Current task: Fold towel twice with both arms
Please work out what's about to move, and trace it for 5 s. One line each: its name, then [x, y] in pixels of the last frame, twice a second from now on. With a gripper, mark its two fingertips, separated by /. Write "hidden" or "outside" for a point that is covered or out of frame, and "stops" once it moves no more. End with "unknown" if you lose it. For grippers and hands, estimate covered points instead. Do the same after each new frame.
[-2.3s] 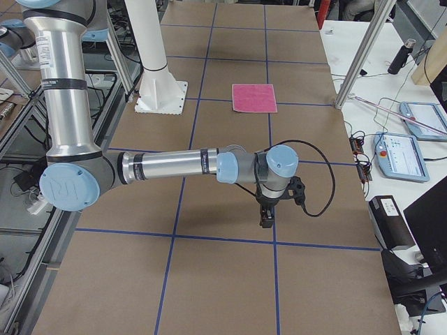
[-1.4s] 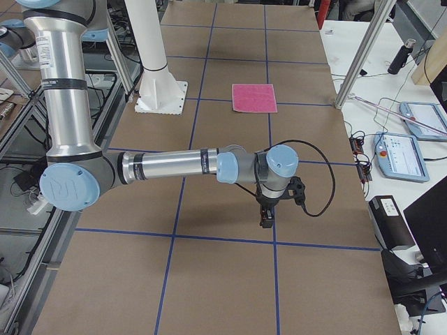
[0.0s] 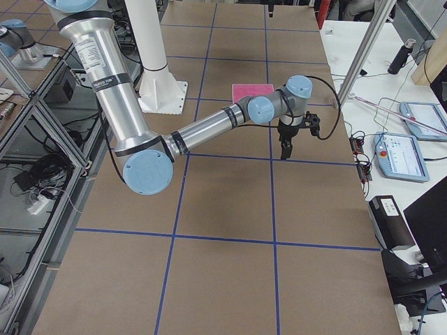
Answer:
robot's left gripper: [271, 12]/[270, 18] [263, 39]/[267, 42] [253, 60]/[260, 62] [247, 68]/[253, 71] [247, 68]/[252, 71] [247, 68]/[253, 71] [247, 69]/[253, 71] [247, 69]/[253, 72] [247, 69]/[253, 72] [247, 69]/[253, 72] [244, 72]/[249, 75]
robot's right gripper: [281, 140]/[283, 157] [276, 133]/[276, 150] [264, 116]/[262, 133] [247, 96]/[244, 110] [235, 93]/[232, 107] [236, 99]/[233, 112] [238, 102]/[234, 113] [237, 105]/[235, 112] [236, 106]/[236, 107] [239, 103]/[239, 103] [243, 100]/[243, 100]

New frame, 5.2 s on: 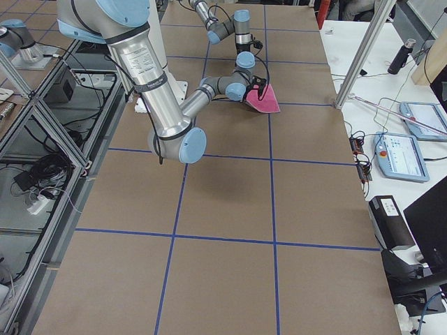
robot's left gripper: [242, 73]/[247, 76] [238, 76]/[244, 80] [238, 79]/[243, 83] [235, 82]/[241, 86] [233, 85]/[238, 89] [233, 88]/[239, 92] [232, 90]/[238, 94] [230, 91]/[236, 95] stops
robot's right gripper: [244, 100]/[244, 100] [247, 99]/[247, 99] [250, 94]/[250, 94] stops

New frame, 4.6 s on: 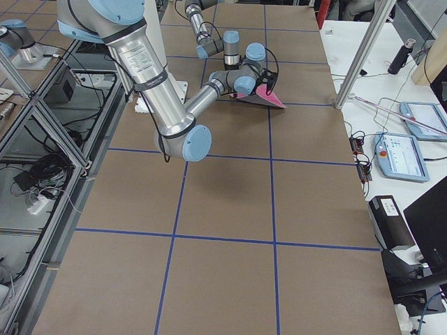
pink and grey towel: [258, 94] [258, 95] [258, 95] [258, 95] [258, 95] [258, 96] [258, 96] [258, 99] [258, 101] stops
robot's left gripper: [229, 93]/[235, 97] [230, 93]/[235, 97] [230, 93]/[235, 97] [230, 93]/[235, 97] [230, 94]/[235, 98] [232, 97]/[233, 98] [235, 95]/[236, 95] [241, 84]/[241, 84] [244, 81]/[244, 81] [248, 82]/[249, 82] [255, 82]/[255, 82]
robot's right gripper: [254, 92]/[254, 92] [253, 93]/[253, 93] [253, 94]/[253, 94] [253, 94]/[253, 94] [253, 94]/[253, 95] [253, 94]/[253, 95] [252, 95]/[252, 95] [243, 95]/[243, 95] [241, 97]/[241, 97] [255, 100]/[255, 100] [263, 107]/[263, 107]

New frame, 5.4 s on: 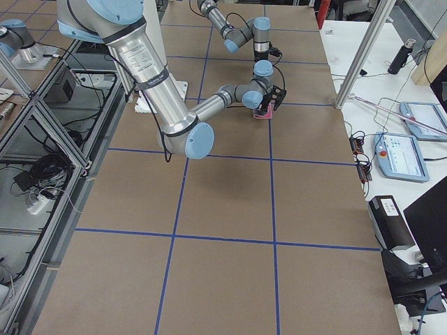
pink and grey towel: [262, 103] [262, 103] [262, 103] [263, 103] [265, 103] [265, 103] [265, 103] [261, 101] [252, 97] [242, 94] [238, 92]
robot's left gripper: [260, 84]/[260, 84] [261, 86]/[261, 86] [259, 84]/[263, 87] [260, 79]/[268, 83] [268, 72]/[277, 76] [272, 65]/[281, 68] [273, 63]/[282, 66] [274, 62]/[283, 65] [276, 59]/[286, 61] stops
robot's right gripper: [265, 109]/[265, 109] [266, 107]/[266, 107] [267, 104]/[265, 108] [270, 98]/[262, 111] [266, 104]/[258, 116] [260, 108]/[252, 118] [257, 112]/[252, 118] [254, 112]/[254, 112] [240, 97]/[240, 97] [223, 83]/[223, 83] [227, 77]/[227, 77]

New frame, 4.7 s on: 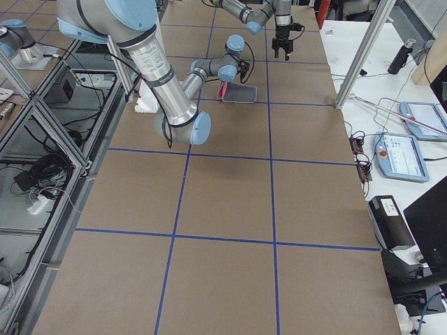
robot's left gripper: [276, 58]/[286, 60] [276, 58]/[285, 60] [275, 57]/[285, 60] [266, 56]/[276, 58] [244, 73]/[252, 76] [222, 77]/[228, 82] [218, 78]/[224, 84] [218, 80]/[223, 86] [219, 83]/[220, 85] [218, 82]/[218, 83] [231, 78]/[231, 78]
robot's right gripper: [224, 79]/[224, 79] [228, 74]/[227, 76] [235, 62]/[231, 73] [253, 75]/[249, 90] [266, 91]/[261, 107] [267, 94]/[263, 109] stops

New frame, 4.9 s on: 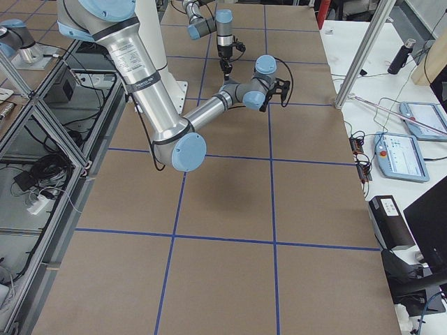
pink and grey towel: [240, 91] [243, 90] [247, 89] [248, 90] [249, 90] stops
robot's left gripper: [226, 80]/[226, 80] [245, 77]/[245, 77] [254, 85]/[254, 85] [258, 82]/[258, 82] [259, 81]/[259, 81] [260, 78]/[260, 78] [259, 79]/[261, 80] [258, 76]/[266, 79] [260, 79]/[268, 82] [263, 81]/[271, 84] [272, 74]/[282, 77]
robot's right gripper: [269, 94]/[264, 109] [269, 94]/[264, 110] [269, 94]/[265, 110] [270, 95]/[265, 110] [270, 96]/[266, 112] [270, 97]/[266, 112] [270, 97]/[266, 112] [272, 98]/[268, 114] [274, 99]/[269, 114] [276, 99]/[271, 114] [279, 99]/[273, 114]

